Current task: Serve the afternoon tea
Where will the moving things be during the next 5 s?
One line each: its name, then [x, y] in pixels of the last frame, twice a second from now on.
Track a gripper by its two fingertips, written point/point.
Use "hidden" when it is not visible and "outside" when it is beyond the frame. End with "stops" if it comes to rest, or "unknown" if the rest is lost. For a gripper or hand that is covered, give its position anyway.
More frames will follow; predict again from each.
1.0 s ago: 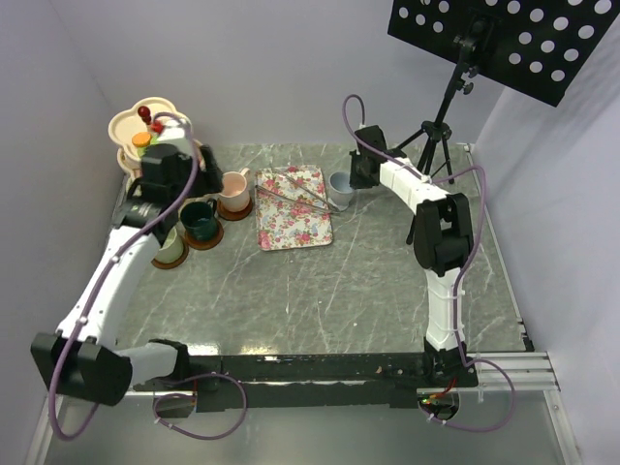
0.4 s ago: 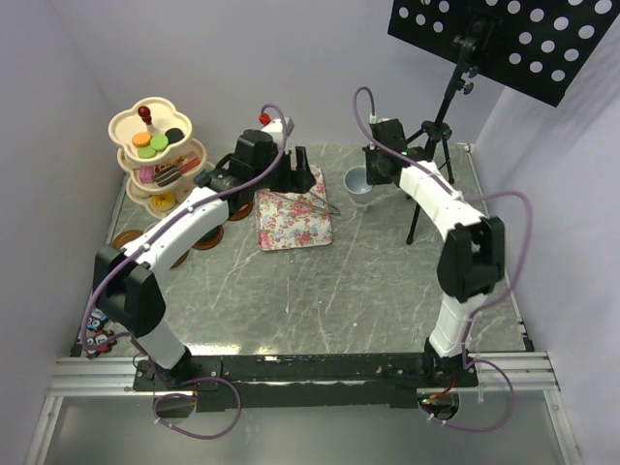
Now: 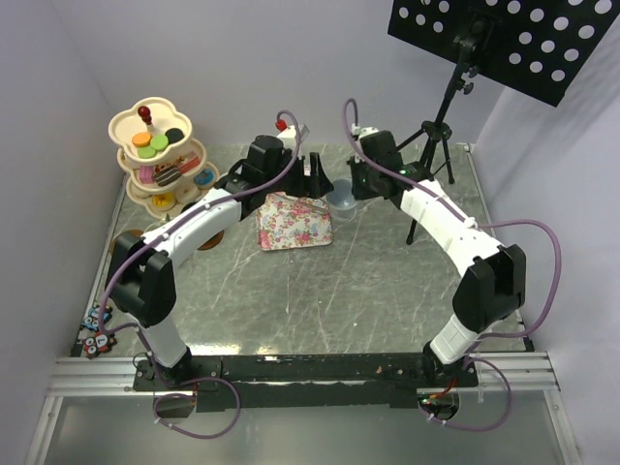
light blue mug: [342, 198] [333, 206] [276, 196] [161, 202] [122, 224] [120, 224] [123, 231] stops
robot's left gripper: [311, 184]/[333, 188] [325, 205]/[326, 205] [283, 197]/[283, 197] [138, 212]/[138, 212] [106, 227]/[106, 227] [104, 226]/[104, 226] [107, 230]/[108, 230] [112, 236]/[112, 236] [103, 236]/[116, 232] [87, 228]/[114, 217] [72, 174]/[113, 162]
robot's right gripper: [356, 190]/[357, 190] [347, 202]/[348, 202] [339, 189]/[366, 185] [375, 180]/[402, 181] [374, 180]/[402, 181] [377, 185]/[405, 185] [374, 190]/[401, 191] [374, 192]/[401, 194] [373, 192]/[399, 194] [376, 189]/[403, 191] [396, 166]/[426, 168]

